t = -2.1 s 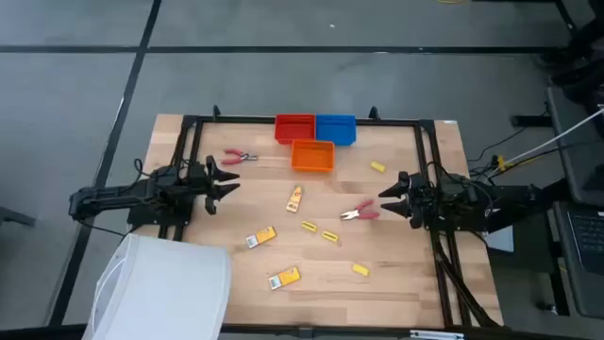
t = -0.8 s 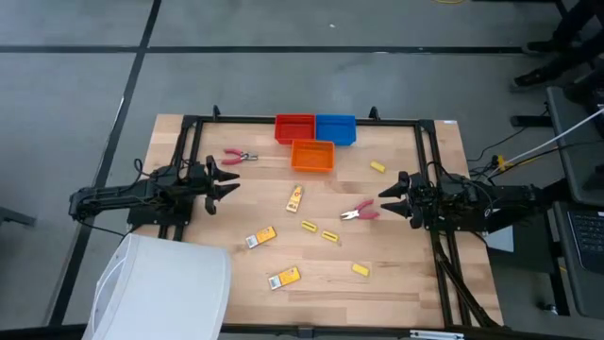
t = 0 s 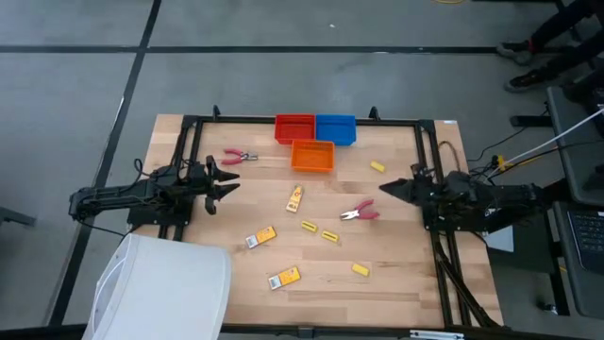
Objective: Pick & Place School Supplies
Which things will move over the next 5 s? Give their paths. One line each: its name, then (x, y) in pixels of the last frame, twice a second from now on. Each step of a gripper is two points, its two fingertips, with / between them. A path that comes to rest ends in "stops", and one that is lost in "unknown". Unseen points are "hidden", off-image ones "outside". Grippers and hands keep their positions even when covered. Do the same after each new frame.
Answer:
robot's left gripper: (240, 178)/(241, 185) (236, 168)/(235, 173) (207, 168)/(199, 171) (229, 159)/(223, 164) (262, 163)/(266, 167) (267, 236)/(272, 242) (266, 242)/(271, 249) (266, 232)/(273, 240) (270, 227)/(274, 239) (266, 228)/(272, 240) (261, 228)/(267, 238)
robot's right gripper: (383, 188)/(380, 187) (394, 166)/(389, 165) (399, 160)/(393, 158) (406, 165)/(398, 161) (410, 168)/(400, 164) (411, 169)/(401, 166) (415, 176)/(403, 171) (417, 181)/(404, 175) stops

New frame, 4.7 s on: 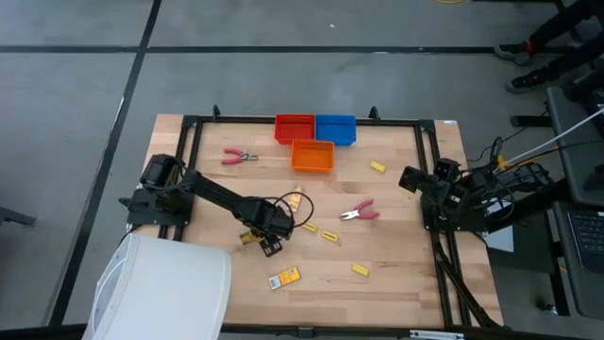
yellow and white supply box: (256, 235) (257, 235) (261, 232) hidden (292, 135) (294, 131) (295, 127) (299, 122) stops
robot's left gripper: (261, 228)/(268, 240) (262, 230)/(266, 236) (272, 222)/(275, 227) (312, 158)/(316, 163) (309, 119)/(313, 121) (287, 109)/(292, 109) (290, 121)/(297, 120) (300, 110)/(311, 111) (291, 189)/(301, 195) (288, 207)/(300, 210) (287, 200)/(298, 205)
robot's right gripper: (416, 185)/(404, 179) (416, 183)/(403, 177) (416, 183)/(403, 177) (411, 181)/(399, 176) (405, 176)/(395, 171) (400, 175)/(392, 170) (396, 178)/(388, 174) (396, 181)/(388, 176) (397, 183)/(389, 178) (402, 183)/(392, 178) (406, 182)/(395, 177)

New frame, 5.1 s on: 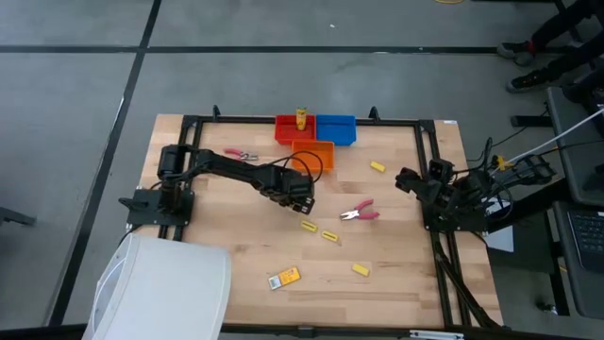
robot's left gripper: (288, 200)/(299, 205) (291, 206)/(302, 210) (289, 207)/(300, 209) (290, 203)/(300, 207) (293, 203)/(301, 206) (307, 163)/(315, 163) (297, 118)/(304, 118) (299, 124)/(306, 123) (301, 126)/(310, 127) (310, 125)/(321, 127) (308, 207)/(315, 216)

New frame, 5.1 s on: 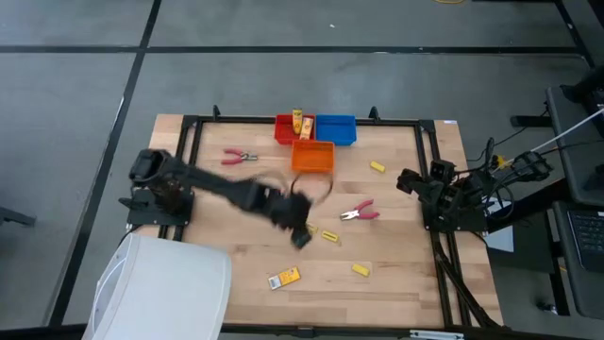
yellow and white supply box: (284, 278) (284, 278) (284, 278) (288, 278) (293, 278) (294, 278) (294, 278) hidden (307, 116) hidden hidden
robot's left gripper: (301, 223)/(308, 233) (274, 256)/(281, 268) (284, 266)/(288, 278) (281, 276)/(286, 287) (293, 283)/(298, 295) (291, 273)/(297, 285) (296, 273)/(296, 274) (325, 167)/(326, 168) (313, 120)/(314, 120) (306, 122)/(308, 123) (310, 119)/(317, 122)

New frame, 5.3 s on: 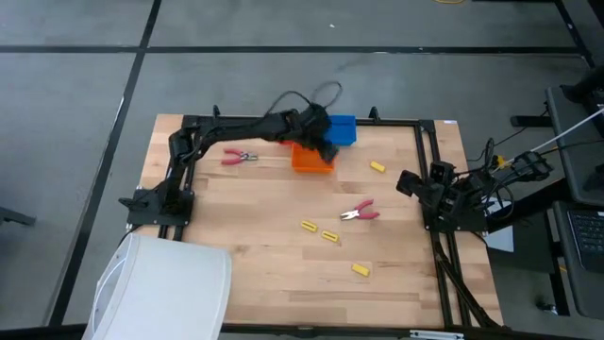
robot's left gripper: (330, 147)/(336, 152) (310, 225)/(311, 233) (311, 211)/(309, 223) (310, 214)/(306, 227) (310, 220)/(307, 232) (308, 226)/(308, 229) (323, 183)/(325, 186) (323, 151)/(327, 153) (318, 153)/(322, 156) (327, 165)/(333, 174) (334, 226)/(332, 238)
robot's right gripper: (410, 188)/(398, 183) (418, 205)/(403, 197) (411, 202)/(398, 194) (404, 212)/(392, 203) (400, 219)/(389, 210) (400, 221)/(389, 212) (396, 222)/(387, 213) (394, 218)/(387, 209) (393, 214)/(386, 205) stops

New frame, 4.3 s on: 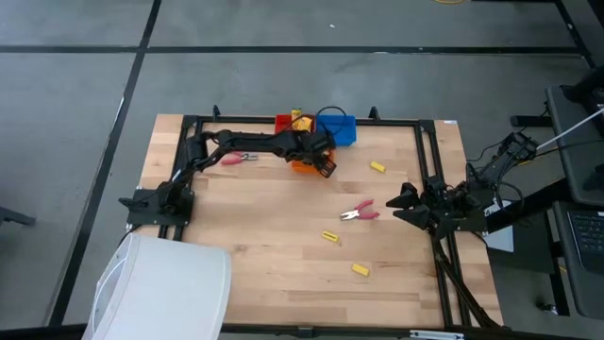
robot's left gripper: (317, 155)/(324, 161) (329, 211)/(331, 221) (334, 226)/(332, 240) (331, 232)/(329, 243) (330, 233)/(330, 241) (333, 205)/(335, 208) (329, 159)/(332, 161) (315, 155)/(319, 159) (323, 155)/(329, 164) (331, 169)/(335, 181) (326, 181)/(331, 193)
robot's right gripper: (393, 213)/(386, 205) (392, 212)/(386, 204) (393, 214)/(386, 206) (395, 217)/(388, 209) (397, 219)/(390, 211) (396, 218)/(389, 210) (396, 218)/(389, 210) (396, 213)/(390, 205) (387, 204)/(386, 197) (385, 201)/(390, 193) (376, 191)/(381, 183)

